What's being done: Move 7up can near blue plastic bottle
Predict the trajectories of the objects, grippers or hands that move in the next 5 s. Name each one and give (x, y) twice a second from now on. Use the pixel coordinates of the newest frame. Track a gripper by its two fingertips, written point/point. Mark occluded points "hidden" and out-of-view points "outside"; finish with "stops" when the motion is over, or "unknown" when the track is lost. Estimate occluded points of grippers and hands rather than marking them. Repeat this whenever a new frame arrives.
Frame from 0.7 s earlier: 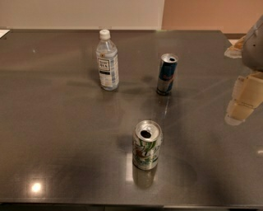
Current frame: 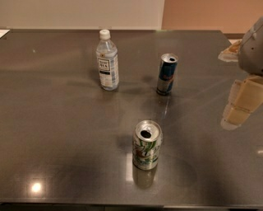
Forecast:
silver and green 7up can: (147, 145) (147, 145) (147, 145) (147, 145) (147, 145) (147, 145) (147, 145) (144, 136) (139, 118) (134, 96) (131, 84)
robot gripper: (219, 58)/(226, 127) (199, 69)/(210, 143) (178, 81)/(195, 159) (162, 91)/(182, 171) (152, 96)/(172, 175) (144, 104)/(162, 176) (139, 120)/(147, 159) (136, 113)/(143, 147) (132, 96)/(137, 126) (129, 76)/(130, 103) (128, 66)/(127, 89)

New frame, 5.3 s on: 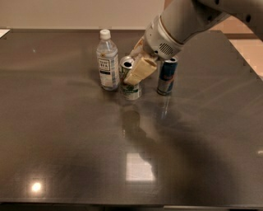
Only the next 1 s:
silver and green 7up can: (130, 78) (126, 79) (121, 82)
robot gripper: (127, 60)/(125, 82) (122, 61)/(121, 83) (118, 64)/(116, 84)

